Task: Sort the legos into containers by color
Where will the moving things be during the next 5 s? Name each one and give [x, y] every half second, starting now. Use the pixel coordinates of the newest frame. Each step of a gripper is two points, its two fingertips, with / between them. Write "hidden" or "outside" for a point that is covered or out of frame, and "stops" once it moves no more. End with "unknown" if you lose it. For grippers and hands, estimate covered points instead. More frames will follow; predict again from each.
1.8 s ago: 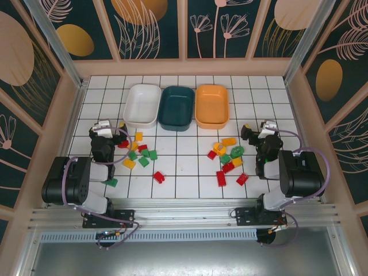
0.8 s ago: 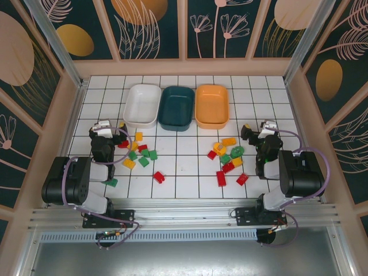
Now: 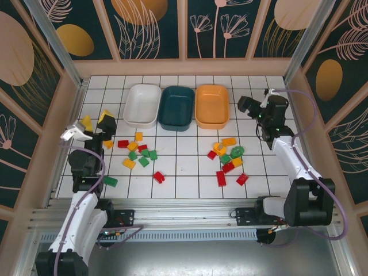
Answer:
yellow round-topped lego: [219, 149] [219, 149] [219, 149] [219, 149] [219, 149] [218, 150] [217, 151] [216, 152] hidden hidden [210, 110]
robot's left gripper: [89, 116]/[105, 111] [99, 138]/[104, 128] [128, 142]/[133, 136] [149, 141]/[158, 136] [149, 140]/[159, 135] [149, 140]/[158, 136] [148, 139]/[158, 134] [148, 139]/[157, 134] [148, 140]/[157, 134] [144, 142]/[153, 135] [145, 147]/[156, 139]
robot's right gripper: [243, 99]/[260, 106] [252, 107]/[258, 111] [219, 139]/[229, 140] [216, 144]/[228, 144] [214, 146]/[225, 146] [209, 148]/[221, 147] [210, 149]/[221, 149] [212, 150]/[221, 149] [210, 140]/[218, 140] [217, 99]/[224, 100] [209, 104]/[219, 103]

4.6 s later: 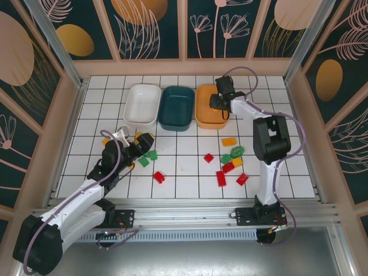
robot's left gripper: [143, 142]/[152, 136] [146, 148]/[157, 140] [160, 142]/[174, 139] [194, 141]/[207, 145] [200, 150]/[212, 157] [201, 150]/[213, 157] [202, 149]/[215, 156] [201, 155]/[213, 163] [203, 154]/[212, 160] [205, 151]/[209, 154] [181, 100]/[187, 101]
robot's right gripper: [214, 102]/[222, 103] [208, 103]/[218, 103] [214, 107]/[225, 108] [242, 127]/[252, 131] [247, 129]/[257, 134] [247, 129]/[256, 134] [247, 129]/[256, 134] [246, 129]/[256, 134] [246, 130]/[255, 135] [246, 129]/[254, 134] [243, 129]/[251, 133]

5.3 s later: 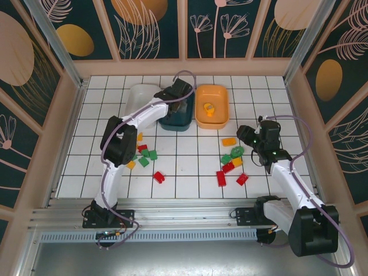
green square lego: [225, 159] hidden hidden hidden hidden hidden hidden hidden hidden hidden [149, 116]
robot's left gripper: [174, 103]/[179, 104] [169, 105]/[182, 107] [157, 112]/[174, 110] [157, 143]/[171, 139] [158, 143]/[172, 139] [154, 139]/[168, 135] [132, 146]/[145, 136] [133, 149]/[146, 139] [133, 148]/[146, 138] [135, 147]/[148, 138] [153, 150]/[166, 143]
robot's right gripper: [241, 129]/[249, 134] [233, 133]/[243, 136] [218, 151]/[230, 152] [219, 156]/[232, 156] [218, 154]/[229, 154] [216, 146]/[220, 146] [175, 110]/[180, 109] [150, 106]/[155, 105] [147, 111]/[151, 110] [144, 106]/[152, 103] [204, 116]/[217, 115]

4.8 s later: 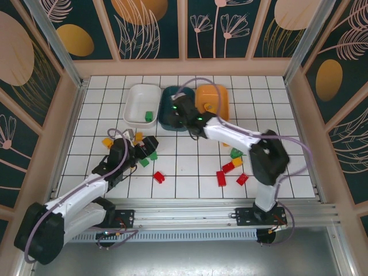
long yellow lego: [229, 141] hidden hidden hidden hidden hidden hidden [214, 122] stops
robot's left gripper: [143, 148]/[156, 140] [173, 148]/[186, 145] [175, 146]/[186, 143] [173, 146]/[186, 143] [168, 143]/[181, 139] [150, 150]/[163, 144] [150, 154]/[163, 147] [153, 148]/[167, 142] [168, 154]/[182, 150] [173, 155]/[186, 152] [171, 152]/[184, 149]
robot's right gripper: [173, 117]/[181, 114] [225, 134]/[243, 135] [221, 141]/[240, 142] [223, 140]/[235, 141] [221, 127]/[233, 128] [208, 111]/[220, 111] [205, 109]/[218, 108] [205, 109]/[220, 108] [216, 131]/[228, 131] [214, 168]/[229, 168] [219, 179]/[227, 179]

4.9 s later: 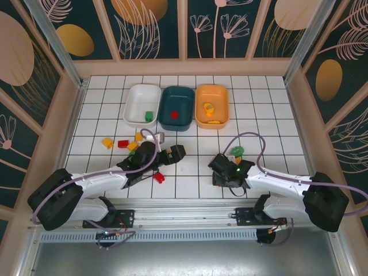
long red lego: [221, 178] hidden hidden hidden hidden [185, 113] stops
robot's left gripper: [171, 152]/[185, 149] [169, 151]/[183, 147] [157, 147]/[172, 142] [138, 145]/[151, 136] [138, 148]/[152, 139] [139, 149]/[153, 140] [156, 152]/[169, 146] [178, 151]/[191, 150] [178, 151]/[191, 149] [178, 150]/[191, 149] [175, 148]/[189, 147]
robot's right gripper: [217, 179]/[229, 179] [216, 177]/[221, 176] [205, 155]/[209, 154] [190, 114]/[194, 113] [176, 107]/[180, 106] [172, 108]/[183, 106] [212, 119]/[220, 119] [230, 152]/[243, 156] [233, 157]/[245, 162] [231, 158]/[242, 161] [231, 157]/[240, 160]

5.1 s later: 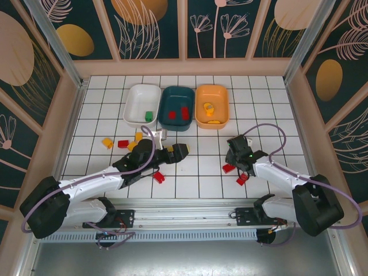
red sloped lego: [229, 167] [205, 204] [169, 202] stops
green round-topped lego: hidden [234, 149] hidden [234, 149] [234, 149] [234, 149] [234, 149] hidden hidden [183, 115] [160, 106]
robot's left gripper: [175, 148]/[188, 147] [174, 149]/[187, 147] [168, 146]/[183, 144] [162, 144]/[177, 139] [169, 148]/[183, 145] [172, 150]/[186, 148] [167, 149]/[181, 147] [167, 150]/[181, 147] [162, 149]/[177, 146] [136, 143]/[150, 135] [129, 150]/[141, 138]
robot's right gripper: [231, 157]/[239, 159] [232, 155]/[239, 157] [229, 142]/[234, 144] [217, 108]/[222, 109] [209, 104]/[222, 105] [219, 110]/[233, 112] [226, 139]/[243, 142] [217, 149]/[232, 151] [224, 150]/[229, 150] [202, 131]/[208, 130] [159, 112]/[165, 110]

